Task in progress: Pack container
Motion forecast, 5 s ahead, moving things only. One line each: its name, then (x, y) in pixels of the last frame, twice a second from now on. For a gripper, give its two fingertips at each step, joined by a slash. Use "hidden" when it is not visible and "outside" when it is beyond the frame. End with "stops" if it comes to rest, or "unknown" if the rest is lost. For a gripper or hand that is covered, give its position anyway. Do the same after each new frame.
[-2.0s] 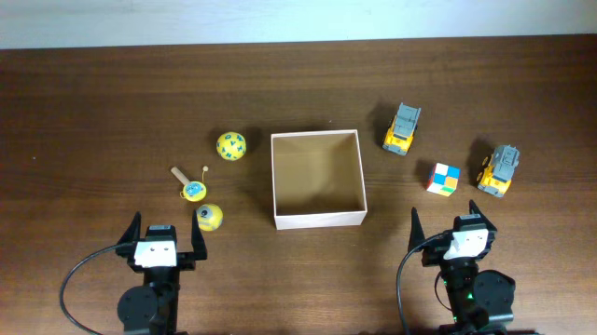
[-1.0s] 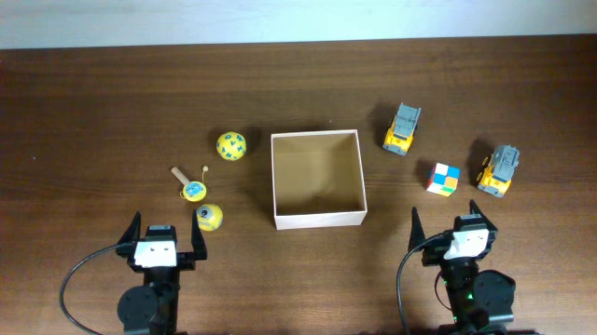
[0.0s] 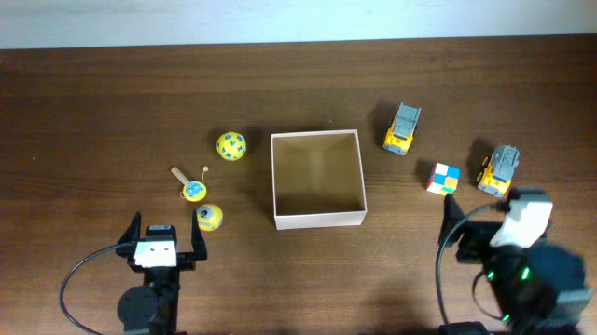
robot's right gripper: (448, 195)/(505, 197) (406, 148)/(454, 148) (383, 142)/(424, 147) (389, 128)/(432, 140) (383, 128)/(422, 143) (384, 124)/(423, 136) (389, 119)/(425, 131) (391, 121)/(418, 129) (394, 123)/(413, 129) stops

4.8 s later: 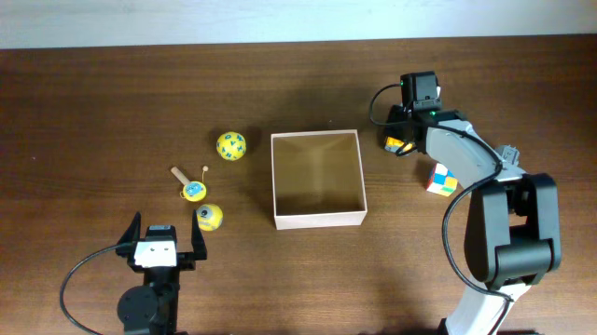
yellow and grey toy truck: (404, 128) (410, 112) (384, 116) (342, 130) (302, 153) (298, 157) (297, 161) (293, 167) (289, 174) (286, 174) (285, 178)
robot's right gripper: (397, 124)/(411, 128) (401, 106)/(416, 108) (395, 92)/(411, 93) (344, 118)/(359, 116) (291, 150)/(305, 143) (291, 147)/(307, 142) (290, 152)/(306, 150) (281, 161)/(297, 159) (277, 167)/(293, 165) (268, 165)/(300, 160) (294, 164)/(322, 160)

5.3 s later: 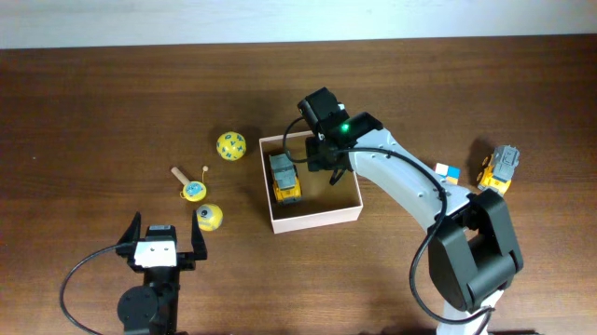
robot's right gripper: (315, 158)/(339, 155) (312, 162)/(331, 159) (299, 181)/(317, 177) (293, 176)/(312, 172) (306, 170)/(328, 166) (324, 169)/(347, 167) (315, 189)/(339, 184) (296, 204)/(320, 197) (284, 192)/(308, 187) (280, 186)/(304, 184) (276, 179)/(300, 179)

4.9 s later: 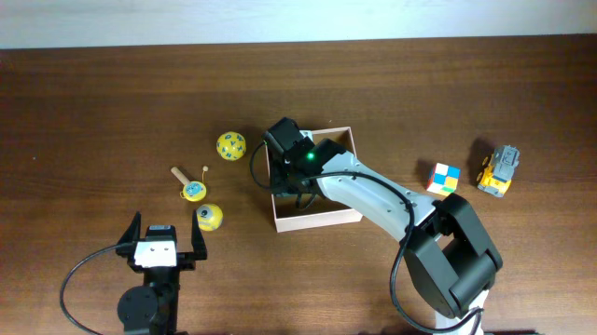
robot's right gripper: (276, 180)/(301, 180) (274, 175)/(298, 178) (270, 169)/(294, 175) (275, 171)/(300, 177) (272, 165)/(298, 170) (272, 165)/(293, 167) (281, 164)/(304, 164) (305, 163)/(319, 162) (313, 160)/(318, 159) (305, 162)/(310, 162) (298, 164)/(303, 164)

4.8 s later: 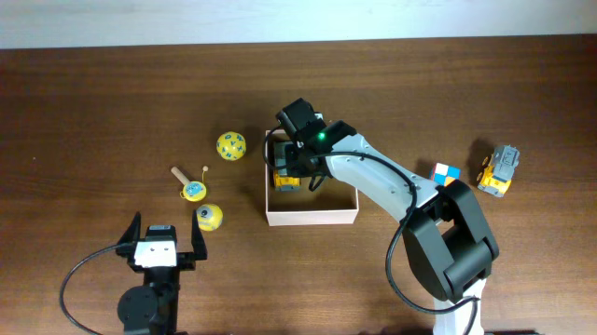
robot's right gripper: (302, 164)/(307, 163) (296, 165)/(301, 165) (297, 168)/(310, 167) (303, 149)/(328, 145) (389, 127)/(434, 130) (497, 133)/(539, 157) (479, 155)/(517, 179) (486, 148)/(528, 171) (484, 152)/(523, 172) (485, 150)/(523, 171) (481, 163)/(514, 182)

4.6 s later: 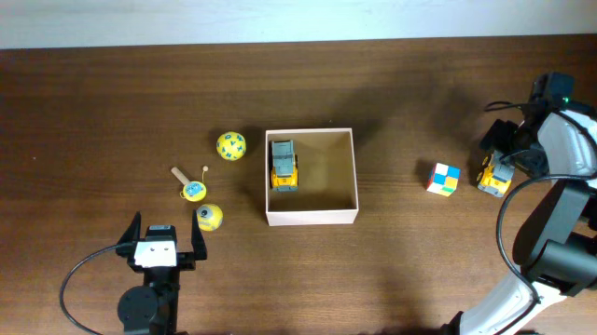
yellow and grey toy truck: (498, 170) (498, 170) (497, 170) (496, 170) (495, 140) (455, 114) (360, 126) (314, 166) (322, 184) (325, 191) (325, 191)
robot's right gripper: (488, 151)/(525, 172) (483, 163)/(512, 180) (487, 160)/(509, 174) (487, 164)/(504, 174) (497, 139)/(515, 149) (438, 101)/(459, 105) (344, 119)/(364, 116) (315, 142)/(337, 138) (315, 148)/(336, 144) (303, 164)/(324, 160) (300, 177)/(327, 178)

